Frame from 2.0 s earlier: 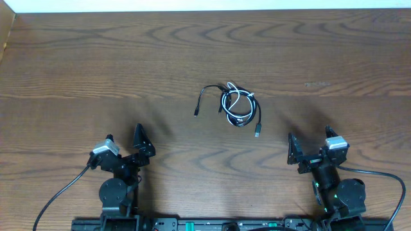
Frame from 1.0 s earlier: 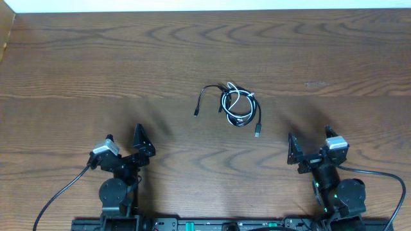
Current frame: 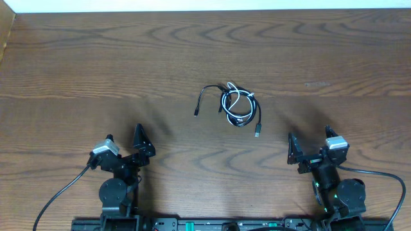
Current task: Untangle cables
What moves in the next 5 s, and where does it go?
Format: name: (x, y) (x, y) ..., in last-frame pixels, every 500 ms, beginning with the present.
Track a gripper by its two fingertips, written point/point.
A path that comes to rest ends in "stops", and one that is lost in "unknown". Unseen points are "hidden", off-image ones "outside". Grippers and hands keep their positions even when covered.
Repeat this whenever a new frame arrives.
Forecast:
black cable: (235, 106) (235, 106) (235, 106) (235, 106) (235, 106) (235, 106) (233, 107) (225, 110) (211, 118) (202, 124) (203, 124)
white cable: (237, 103) (237, 103) (237, 103) (237, 103) (237, 103) (237, 103) (236, 104) (228, 108) (215, 116) (205, 121) (206, 121)
robot's left gripper: (113, 136)/(140, 126) (116, 143)/(143, 133) (101, 134)/(136, 122) (144, 120)/(168, 111) (165, 115)/(166, 114) (166, 107)/(166, 107) (165, 110)/(166, 110) (165, 111)/(166, 110) (164, 111)/(165, 110) (169, 115)/(171, 114) (189, 130)/(192, 129)
robot's right gripper: (291, 133)/(324, 127) (287, 136)/(319, 127) (295, 122)/(331, 112) (273, 101)/(304, 93) (271, 93)/(271, 93) (262, 98)/(265, 97) (256, 105)/(261, 105) (248, 113)/(248, 113) (224, 127)/(228, 127) (224, 115)/(229, 115) (224, 115)/(228, 115)

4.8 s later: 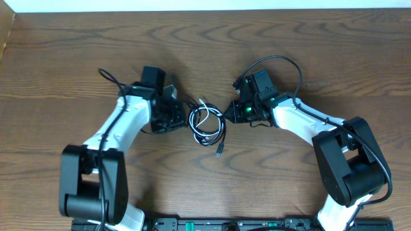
robot's left gripper: (183, 126)/(186, 125) (196, 129)/(201, 128) (192, 130)/(197, 128) (194, 127)/(195, 127) (193, 125)/(195, 125) (196, 127)/(200, 126) (197, 128)/(201, 127) (197, 127)/(198, 127) (198, 127)/(199, 127) (187, 126)/(187, 126) (196, 124)/(197, 124)
robot's right gripper: (225, 115)/(229, 115) (221, 118)/(226, 117) (218, 121)/(222, 120) (214, 123)/(220, 122) (212, 106)/(219, 105) (210, 109)/(215, 108) (210, 110)/(217, 108) (206, 115)/(213, 113) (204, 118)/(212, 116) (207, 119)/(207, 119) (211, 102)/(211, 102)

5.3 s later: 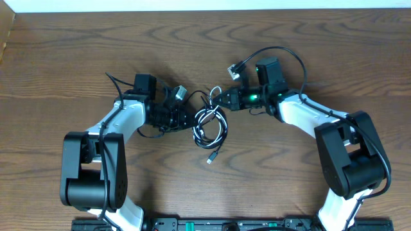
black cable: (207, 125) (204, 126) (204, 128) (201, 128) (198, 128) stops
white cable: (209, 120) (207, 123) (204, 126) (201, 125) (198, 125) stops
robot's left gripper: (197, 124)/(197, 123) (192, 122)/(193, 122) (192, 122)/(193, 122) (185, 124)/(186, 124) stops
robot's right gripper: (214, 100)/(214, 100) (222, 107)/(226, 108) (200, 112)/(202, 111) (195, 115)/(201, 112) (195, 100)/(204, 94) (189, 112)/(195, 108) (188, 113)/(195, 109) (187, 113)/(192, 110) (184, 116)/(189, 113) (186, 113)/(193, 110) (185, 116)/(189, 115)

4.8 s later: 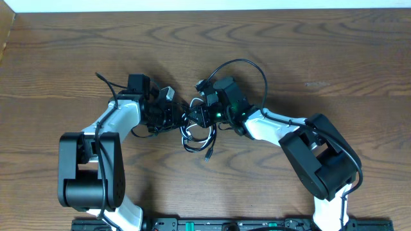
black cable: (196, 129) (196, 129) (196, 129) (197, 129) (197, 127) (199, 123) (203, 119) (205, 117) (201, 115) (203, 115) (204, 115)
white cable: (196, 126) (196, 126) (196, 126) (196, 126) (197, 126) (198, 127) (203, 125) (207, 123) (201, 123) (204, 124) (204, 124)
robot's left gripper: (183, 124)/(184, 124) (183, 124)/(184, 124) (183, 124)/(184, 124) (185, 124)/(186, 124) (184, 125)/(184, 124) (183, 125)/(184, 125) (188, 124)/(189, 124) (192, 123)/(192, 123) (181, 127)/(182, 127) (180, 128)/(186, 126) (189, 120)/(193, 119)
robot's right gripper: (186, 115)/(190, 113) (185, 117)/(188, 116) (186, 116)/(189, 115) (183, 115)/(187, 114) (185, 117)/(185, 117) (197, 103)/(197, 103) (208, 95)/(208, 95) (208, 85)/(208, 85) (224, 85)/(224, 85) (233, 93)/(233, 93) (219, 94)/(219, 94)

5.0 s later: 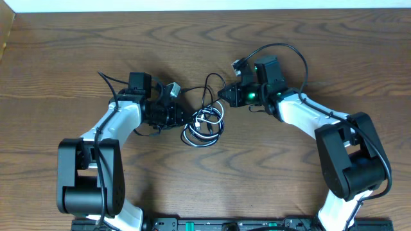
black cable: (204, 115) (207, 117) (204, 117) (206, 118) (207, 119) (206, 120) (205, 120) (206, 119) (209, 117) (214, 117) (215, 117)
white cable: (204, 124) (207, 124) (205, 124) (207, 127) (206, 128) (205, 129) (204, 128) (205, 124) (207, 120) (210, 119) (212, 118)
robot's left gripper: (189, 120)/(193, 119) (191, 125)/(194, 125) (190, 125)/(191, 125) (193, 126)/(194, 126) (196, 125)/(196, 125) (192, 127)/(193, 127) stops
robot's right gripper: (219, 94)/(219, 94) (225, 102)/(225, 102) (219, 94)/(227, 93) (211, 103)/(220, 103) (204, 117)/(212, 117) (199, 116)/(208, 116) (192, 119)/(200, 119) (199, 119)/(199, 119) (205, 98)/(205, 98) (221, 94)/(221, 94) (229, 93)/(242, 92)

